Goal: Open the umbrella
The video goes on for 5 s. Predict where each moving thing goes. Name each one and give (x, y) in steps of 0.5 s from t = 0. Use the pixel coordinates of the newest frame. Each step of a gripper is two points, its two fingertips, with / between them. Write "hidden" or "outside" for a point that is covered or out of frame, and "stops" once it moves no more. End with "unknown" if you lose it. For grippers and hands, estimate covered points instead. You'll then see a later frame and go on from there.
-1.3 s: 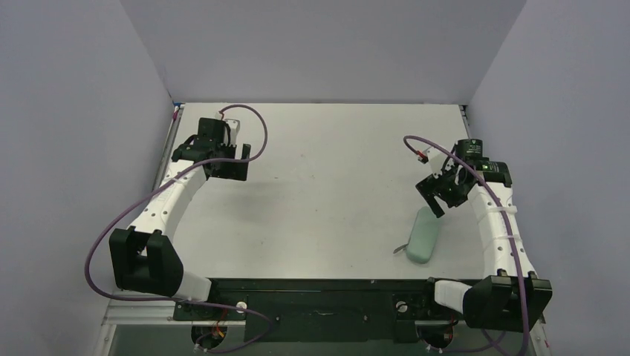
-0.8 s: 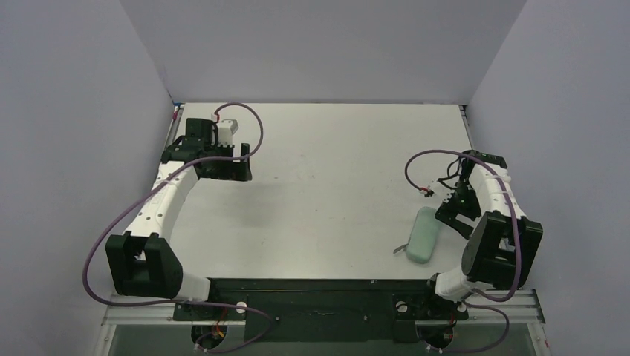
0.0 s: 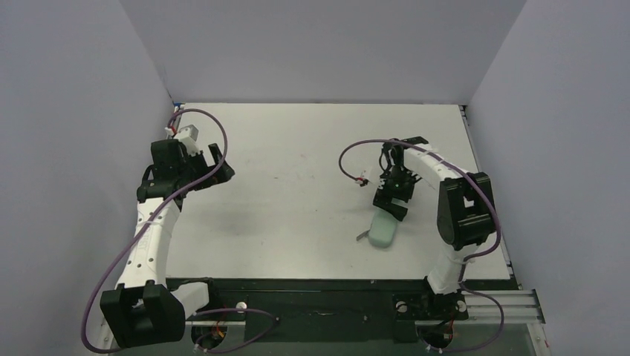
mint green zippered case: (387, 223) (364, 217) (341, 212) (320, 207) (319, 206) (321, 201) (327, 192) (332, 194) (336, 196) stops
robot's left gripper: (209, 178)/(234, 171) (210, 180)/(235, 175) (251, 199)/(268, 197) (288, 221)/(293, 228) (291, 216)/(297, 221) (309, 194)/(311, 195) (294, 181)/(299, 183) (314, 227)/(317, 231) (322, 219)/(325, 224) (323, 215)/(327, 221) (328, 219)/(328, 219)
robot's right gripper: (398, 220)/(404, 202) (344, 203)/(351, 186) (346, 238)/(352, 225) (335, 219)/(344, 212) (314, 203)/(327, 206) (319, 198)/(327, 203) (327, 192)/(329, 193) (334, 194)/(337, 196) (337, 197)/(340, 199) stops

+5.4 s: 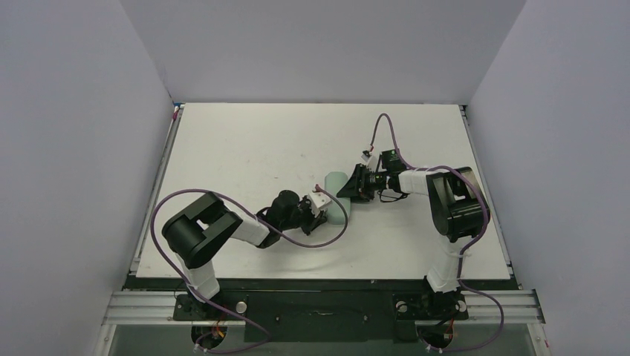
robot's left gripper: (327, 220)/(327, 220) (325, 220)/(329, 228) (319, 217)/(323, 224) (322, 228)/(323, 236) (326, 223)/(328, 229) (324, 217)/(326, 220) (326, 219)/(327, 222) (327, 219)/(327, 219) (328, 224)/(328, 224) (327, 224)/(327, 224) (320, 210)/(320, 210)
robot's right gripper: (337, 198)/(341, 201) (338, 198)/(341, 201) (338, 199)/(341, 202) (338, 200)/(341, 202) (338, 200)/(342, 202) (338, 200)/(342, 202) (338, 200)/(342, 202) (338, 200)/(342, 202) (338, 199)/(341, 202) (338, 198)/(347, 205) (359, 200)/(372, 194)

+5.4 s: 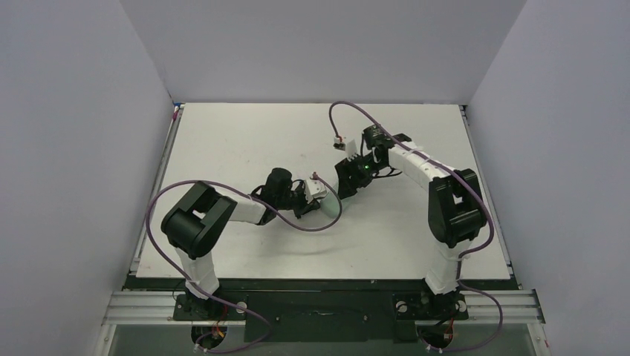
mint green zippered case: (338, 196) (338, 195) (340, 195) (349, 196) (349, 200) (347, 206) (346, 214) (346, 220) (344, 218) stops
robot's left gripper: (321, 207)/(321, 207) (320, 211)/(320, 211) (330, 220)/(330, 220) (318, 201)/(318, 201) (319, 202)/(319, 202) (318, 203)/(318, 203) (315, 214)/(315, 214) (322, 225)/(322, 225) (331, 228)/(331, 228) (331, 226)/(331, 226) (329, 220)/(329, 220)
robot's right gripper: (338, 198)/(347, 191) (334, 192)/(337, 191) (333, 191)/(336, 191) (347, 203)/(360, 196) (347, 196)/(355, 186) (349, 202)/(349, 201) (348, 208)/(349, 208) (349, 213)/(350, 213) (345, 211)/(346, 211) (339, 203)/(346, 204) (341, 212)/(354, 211)

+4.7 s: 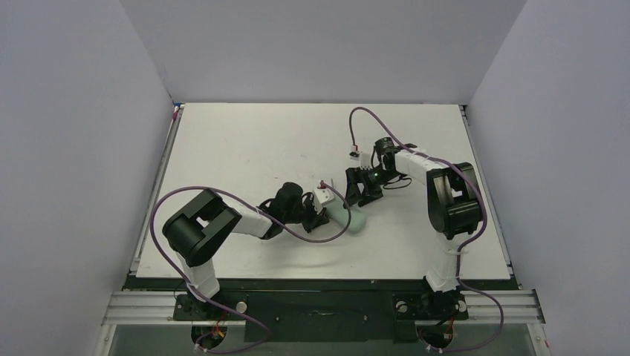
mint green zippered case: (345, 214) (345, 211) (344, 210) (342, 209) (340, 206) (339, 202) (343, 200) (344, 199) (344, 200) (347, 200) (353, 197)
robot's left gripper: (329, 221)/(329, 221) (330, 219)/(330, 219) (329, 215)/(330, 216) (329, 215)/(329, 215) (335, 233)/(335, 233) (327, 225)/(327, 225) (321, 213)/(321, 213) (323, 212)/(323, 212) (322, 222)/(322, 222) (323, 216)/(323, 216) (322, 209)/(322, 209)
robot's right gripper: (343, 208)/(355, 207) (341, 212)/(351, 212) (342, 213)/(347, 213) (342, 212)/(346, 213) (336, 207)/(341, 209) (338, 208)/(351, 213) (349, 198)/(362, 194) (331, 198)/(338, 196) (331, 196)/(336, 195) (334, 197)/(344, 195) (348, 170)/(360, 162)

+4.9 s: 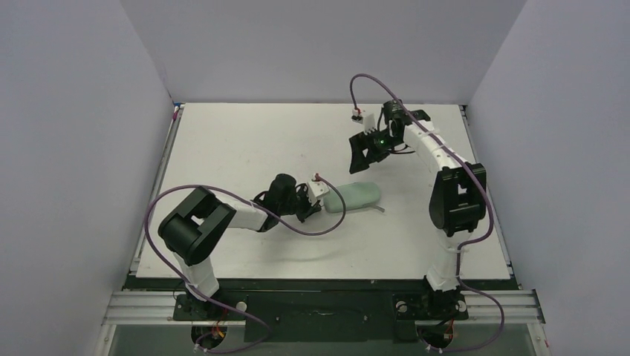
mint green zippered case: (352, 197) (353, 197) (352, 208) (351, 211) (346, 207) (346, 207) (349, 218) (353, 221) (354, 221) (355, 220) (350, 217)
robot's left gripper: (321, 209)/(321, 209) (323, 207)/(323, 207) (320, 209)/(320, 209) (321, 219)/(321, 219) (323, 217)/(323, 217) (320, 220)/(322, 225) (311, 206)/(318, 221) (323, 219)/(325, 228) (325, 226)/(325, 226) (327, 226)/(327, 226) (342, 236)/(342, 236)
robot's right gripper: (349, 172)/(361, 165) (337, 200)/(343, 190) (342, 203)/(342, 203) (342, 204)/(343, 204) (341, 204)/(342, 204) (338, 196)/(339, 196) (340, 213)/(341, 212) (342, 216)/(343, 215) (345, 215)/(345, 215) (347, 213)/(348, 212) (339, 206)/(341, 206)

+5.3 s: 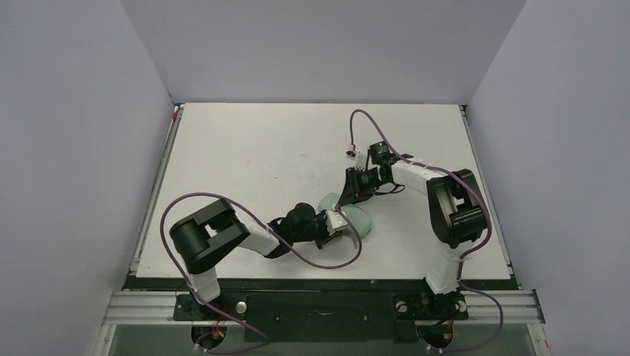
mint green zippered case: (345, 214) (346, 212) (342, 216) (337, 221) (332, 225) (340, 219) (378, 203) (424, 194) stops
folded lavender umbrella: hidden hidden hidden hidden (339, 221) (349, 218) (386, 196) (432, 172) (419, 135) (364, 127) (327, 128)
robot's left gripper: (343, 235)/(343, 235) (321, 207)/(328, 224) (300, 202)/(311, 216) (298, 203)/(309, 216) (271, 185)/(286, 193) (249, 180)/(266, 185) (250, 181)/(267, 189) (253, 171)/(270, 180) (253, 150)/(275, 163) (270, 122)/(289, 135) (309, 127)/(319, 136)
robot's right gripper: (339, 205)/(340, 205) (339, 196)/(351, 194) (358, 198)/(359, 198) (343, 213)/(353, 208) (333, 228)/(344, 217) (341, 223)/(342, 222) (394, 206)/(396, 204) (435, 177)/(437, 176) (420, 140)/(422, 139) (364, 111)/(366, 110) (326, 132)/(329, 131)

